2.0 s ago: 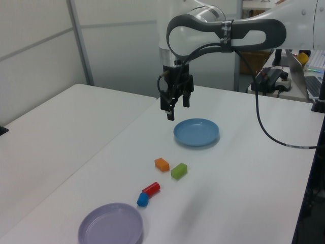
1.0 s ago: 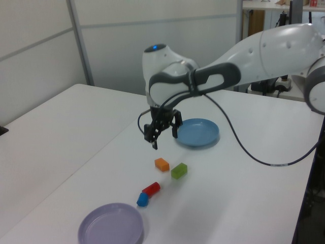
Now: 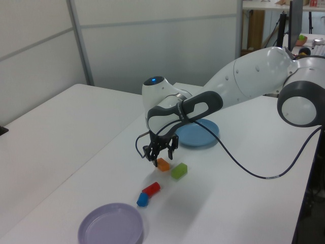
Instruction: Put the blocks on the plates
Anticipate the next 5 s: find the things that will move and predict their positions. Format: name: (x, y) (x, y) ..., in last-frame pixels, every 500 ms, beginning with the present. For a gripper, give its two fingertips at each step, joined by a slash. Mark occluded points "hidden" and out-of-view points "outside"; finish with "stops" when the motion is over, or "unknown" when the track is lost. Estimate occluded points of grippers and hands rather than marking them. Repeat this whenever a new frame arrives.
orange block: (162, 165) (164, 154) (177, 130) (196, 121) (202, 131) (206, 132) stops
green block: (179, 171) (179, 171) (179, 171) (179, 171) (179, 171) (179, 171) (179, 171) (179, 171) (179, 171) (179, 171) (176, 157)
gripper: (171, 158)/(157, 165) (168, 164)/(162, 167) (180, 123)/(174, 126) (201, 118)/(195, 121) (203, 120)/(193, 125) (203, 115)/(186, 123) (197, 129)/(184, 140) (191, 140)/(181, 153) (188, 155)/(175, 168) (185, 166)/(174, 177) (180, 157)/(171, 165)

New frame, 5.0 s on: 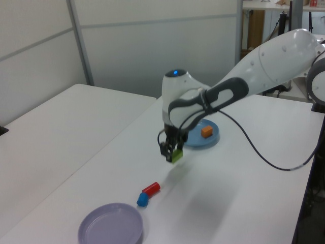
green block: (176, 156) (185, 126) (191, 129) (190, 133) (190, 134) (190, 134) hidden hidden hidden hidden (190, 134)
red cylinder block: (151, 190) (151, 190) (151, 190) (151, 190) (151, 190) (151, 190) (151, 190) (150, 187) (146, 182) (130, 196) (113, 216)
gripper: (180, 154)/(170, 162) (193, 124)/(182, 130) (196, 125)/(186, 131) (188, 130)/(174, 139) (162, 155)/(149, 167) (149, 164)/(152, 182) (148, 179)/(160, 194) (150, 191)/(157, 199) (145, 183)/(149, 188) (130, 193)/(132, 200) (108, 215)/(106, 223)

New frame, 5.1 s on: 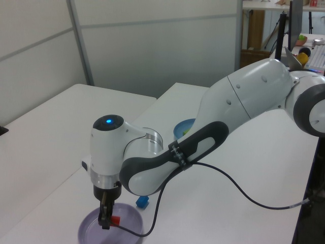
red cylinder block: (110, 221) (115, 225) (116, 227) stops
blue block: (142, 201) (142, 201) (142, 201) (142, 201) (142, 201) (142, 201) (141, 195) (126, 186) (113, 215) (116, 214) (117, 214)
gripper: (108, 217)/(106, 226) (114, 215)/(111, 227) (129, 194)/(121, 215) (154, 180)/(143, 197) (154, 185)/(144, 201) (151, 188)/(141, 203) (147, 193)/(142, 201) (130, 184)/(124, 191) (116, 213)/(110, 221) (121, 199)/(108, 215) (132, 180)/(118, 197)

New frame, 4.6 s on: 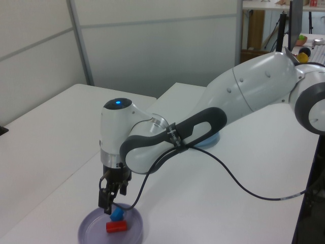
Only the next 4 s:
gripper: (122, 195)/(108, 213) (141, 166)/(127, 183) (188, 109)/(174, 124) (195, 99)/(181, 113) (195, 100)/(181, 114) (196, 99)/(182, 113) (199, 93)/(184, 106) stops

